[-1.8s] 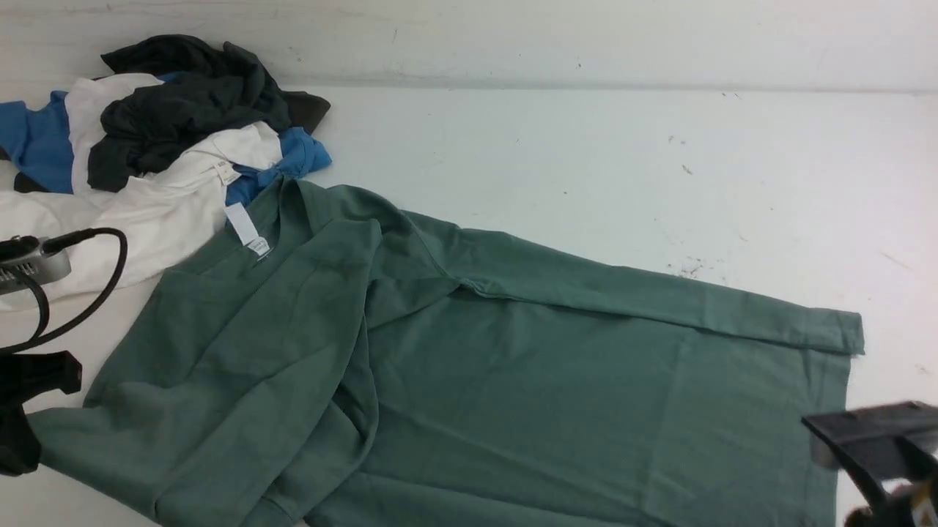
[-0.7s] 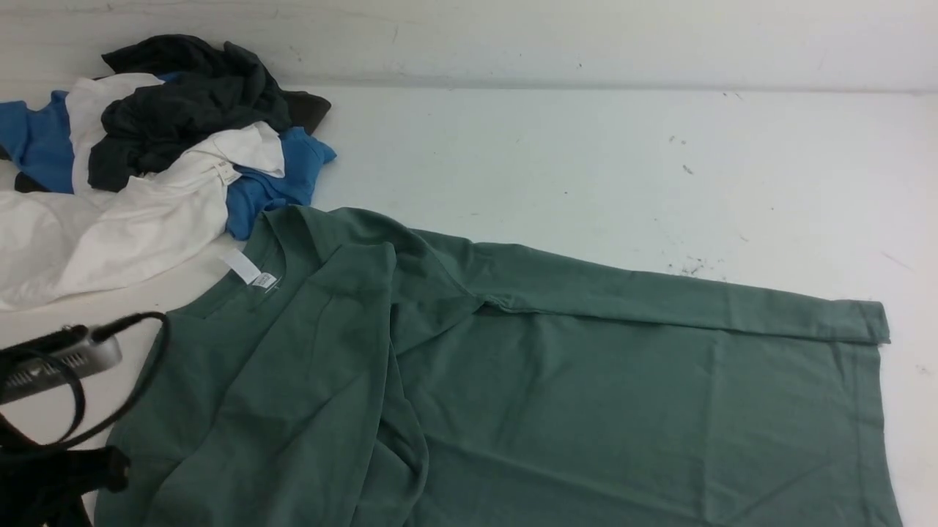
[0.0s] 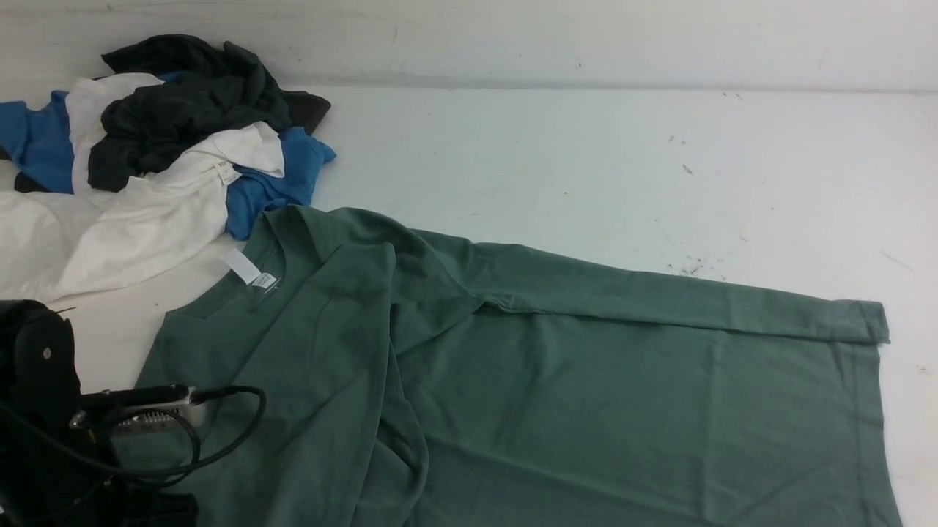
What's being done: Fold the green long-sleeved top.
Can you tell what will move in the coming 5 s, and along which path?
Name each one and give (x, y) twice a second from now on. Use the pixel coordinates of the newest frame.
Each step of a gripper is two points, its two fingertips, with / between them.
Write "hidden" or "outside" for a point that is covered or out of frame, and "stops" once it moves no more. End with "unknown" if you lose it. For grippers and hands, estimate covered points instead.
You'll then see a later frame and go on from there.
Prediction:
green long-sleeved top: (481, 427) (481, 427) (481, 427) (481, 427) (507, 391) (528, 360) (549, 350) (557, 325) (563, 302) (570, 281) (575, 268)
robot's left gripper: outside outside outside outside (159, 377)/(163, 377) (262, 223)/(265, 222) (338, 180)/(340, 178) (351, 177)/(353, 175) (357, 163)/(359, 162) (391, 155)/(399, 150) (332, 60)/(360, 44)
robot's right gripper: outside outside outside outside outside (937, 507)/outside (911, 442)/(917, 443) (884, 348)/(889, 350) (856, 302)/(861, 303) (867, 260)/(886, 265) (882, 209)/(922, 214)

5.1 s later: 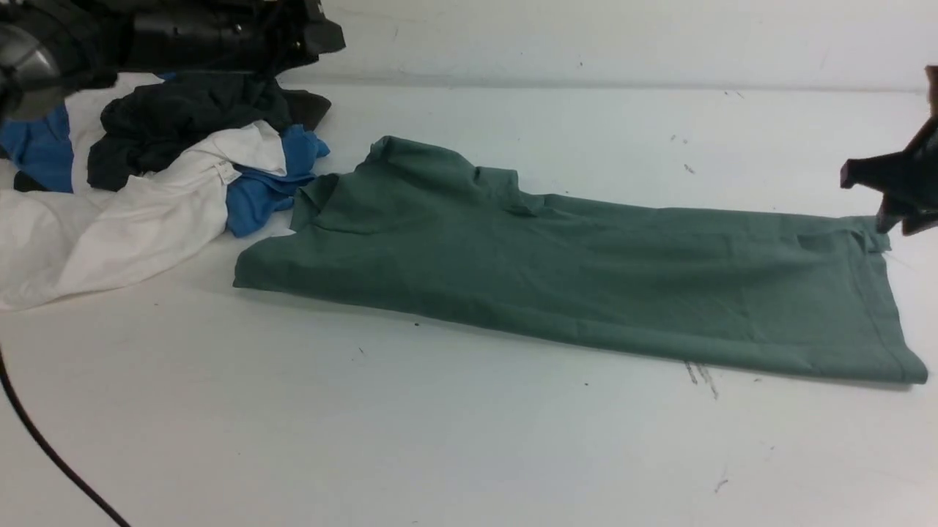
green long-sleeved top: (575, 268) (575, 268) (575, 268) (673, 285) (745, 280) (736, 277) (711, 276) (685, 275) (680, 275) (678, 283) (677, 288)
robot's left gripper: (327, 52)/(347, 41) (281, 170)/(281, 170) (300, 193)/(301, 193) (230, 232)/(231, 231) (197, 242)/(197, 242) (204, 242)/(204, 242) (206, 256)/(206, 256) stops
robot's right gripper: (883, 228)/(905, 231) (864, 292)/(894, 300) (823, 286)/(871, 303) outside outside (595, 164)/(611, 172) (637, 143)/(680, 157) (754, 359)/(754, 359) (811, 313)/(811, 313) (705, 329)/(705, 329) (796, 240)/(797, 240)

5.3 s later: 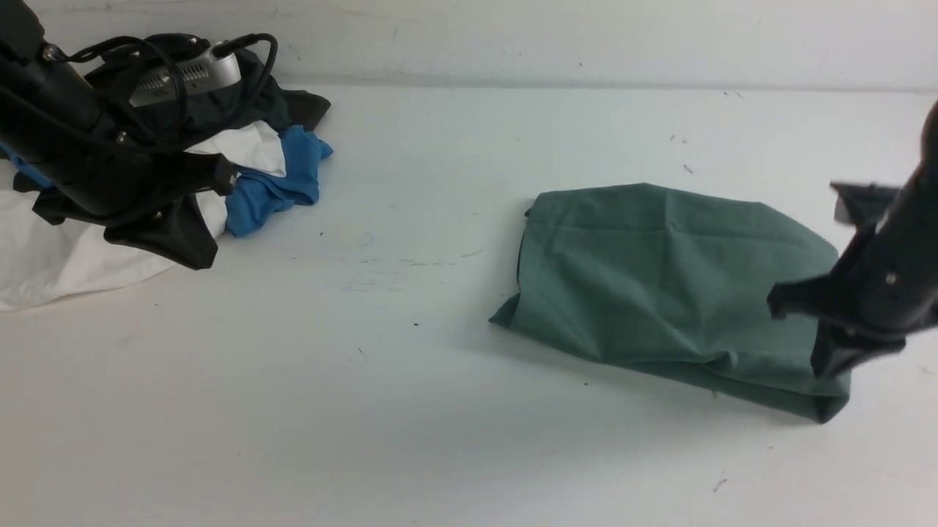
robot's right gripper: (820, 369)/(820, 369) (864, 292)/(864, 292) (677, 192)/(677, 192) (715, 189)/(715, 189) outside outside outside outside outside outside outside

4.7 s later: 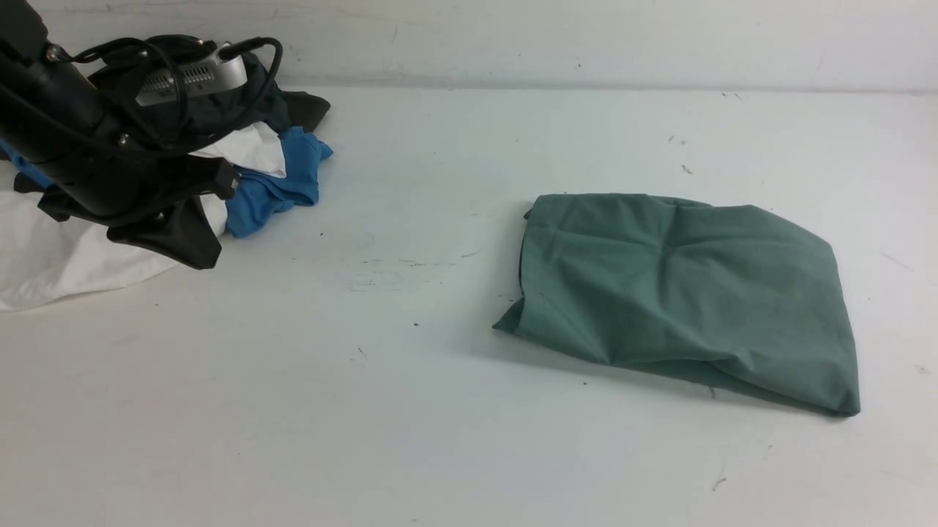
robot's left gripper: (209, 257)/(209, 257) (210, 260)/(210, 260) (199, 254)/(199, 254) (109, 338)/(109, 338) (109, 472)/(109, 472) (86, 405)/(87, 405) outside outside outside outside (24, 526)/(25, 526)

